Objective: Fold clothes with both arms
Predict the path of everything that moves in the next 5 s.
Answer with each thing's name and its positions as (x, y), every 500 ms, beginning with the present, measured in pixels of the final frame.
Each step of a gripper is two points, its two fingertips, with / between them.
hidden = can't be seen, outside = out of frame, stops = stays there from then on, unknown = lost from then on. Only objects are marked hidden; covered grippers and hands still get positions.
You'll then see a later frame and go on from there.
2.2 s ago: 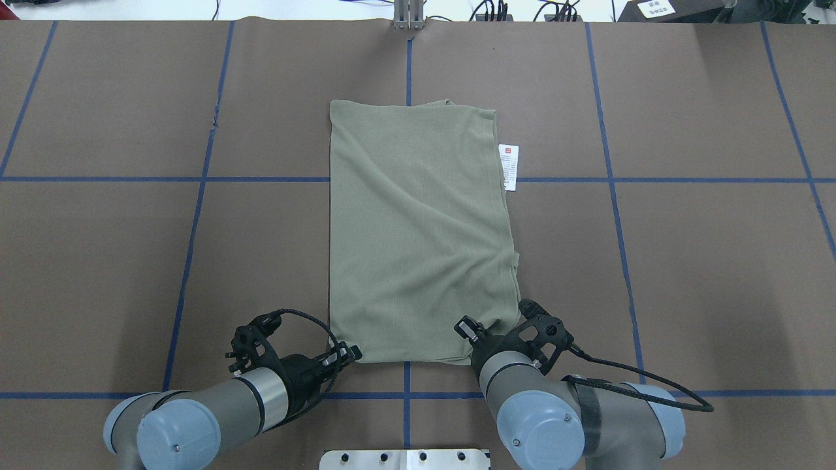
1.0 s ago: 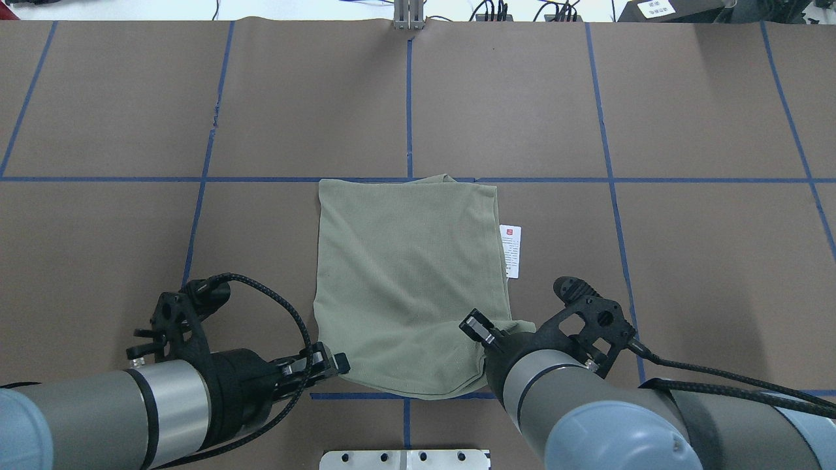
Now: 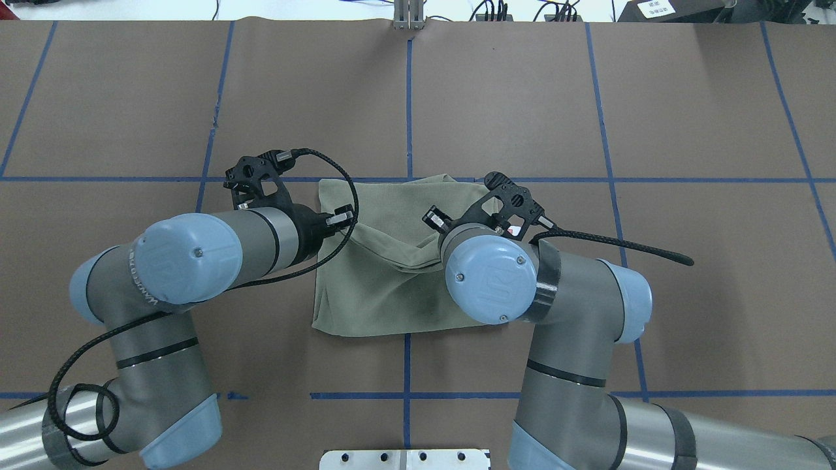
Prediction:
robot's left gripper: (343, 221)/(343, 221) (344, 196)/(345, 196) (340, 181)/(341, 181) (343, 179)/(344, 179) (322, 176)/(354, 172) (298, 176)/(344, 173) (297, 176)/(342, 173) (296, 182)/(341, 179) (309, 193)/(347, 183) (330, 184)/(340, 181) (325, 173)/(331, 171)
robot's right gripper: (454, 231)/(456, 233) (445, 206)/(447, 208) (455, 196)/(456, 197) (459, 196)/(462, 198) (432, 178)/(466, 199) (423, 210)/(466, 228) (449, 188)/(492, 202) (492, 134)/(535, 146) (467, 127)/(511, 140) stops

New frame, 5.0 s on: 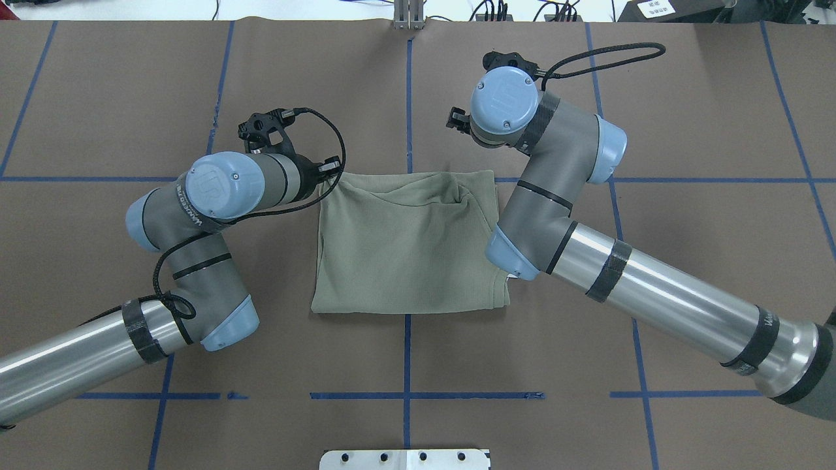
olive green shirt with tag: (409, 244) (406, 240) (389, 226) stops
robot's left gripper: (325, 174)/(332, 172) (320, 169)/(320, 169) (301, 150)/(302, 150) (265, 130)/(291, 130) (115, 85)/(162, 103) outside outside outside outside outside outside
robot's right gripper: (465, 129)/(509, 142) (467, 130)/(511, 143) (469, 132)/(513, 145) (500, 126)/(545, 131) (653, 99)/(699, 90) (834, 132)/outside outside outside outside stops

